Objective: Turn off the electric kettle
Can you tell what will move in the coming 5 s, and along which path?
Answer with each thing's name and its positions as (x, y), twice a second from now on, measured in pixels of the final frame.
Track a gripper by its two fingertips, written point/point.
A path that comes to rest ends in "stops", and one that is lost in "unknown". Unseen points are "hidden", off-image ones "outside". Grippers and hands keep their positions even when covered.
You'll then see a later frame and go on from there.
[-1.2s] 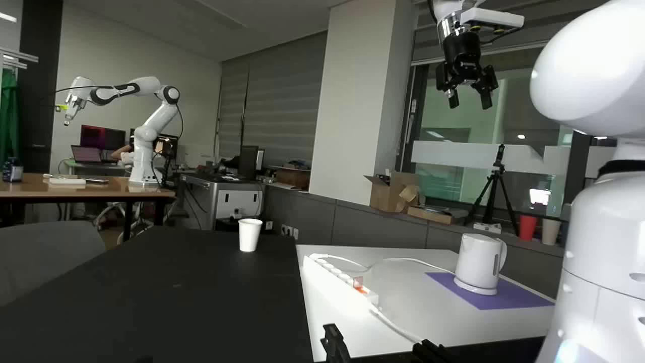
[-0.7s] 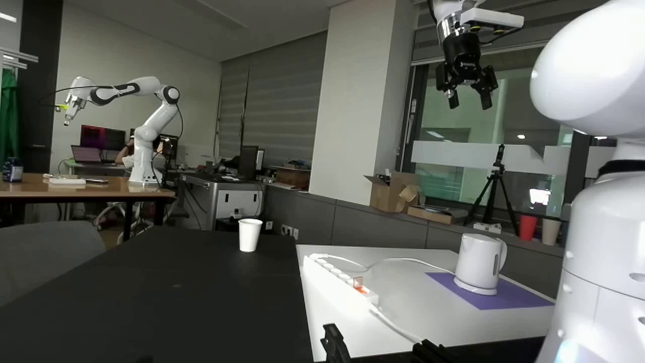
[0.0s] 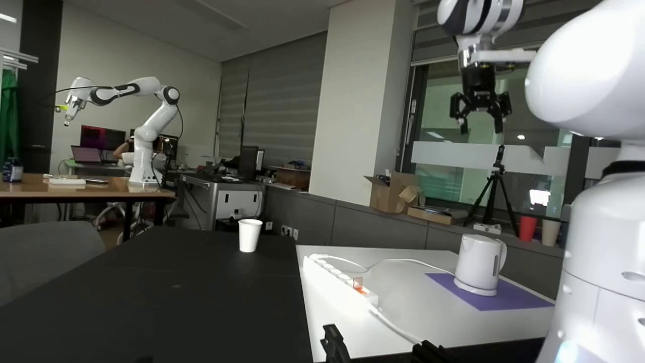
gripper: (498, 133)/(466, 134) (518, 172)/(489, 170) (526, 188)/(514, 187) (527, 192)/(527, 192) (527, 191)/(526, 191) (526, 192)/(526, 192) (514, 216)/(514, 216) (506, 231)/(505, 231) (503, 234)/(502, 233) (507, 238)/(506, 237) (508, 241)/(508, 241)

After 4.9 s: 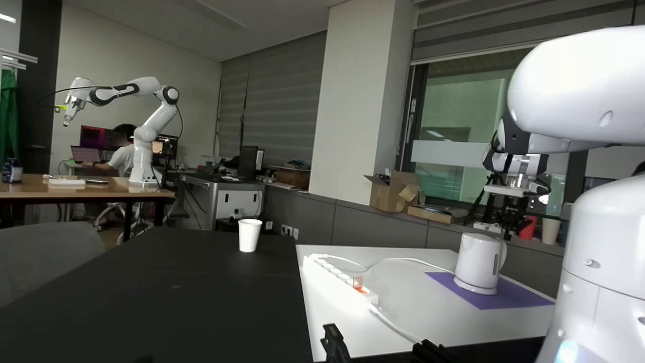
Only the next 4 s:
gripper: (509, 240)/(508, 240) (508, 240)/(508, 240) (507, 238)/(507, 238) (507, 241)/(507, 241) (507, 241)/(507, 241) (496, 222)/(496, 222) (494, 209)/(484, 206) (492, 206)/(471, 202) (492, 206)/(469, 203)

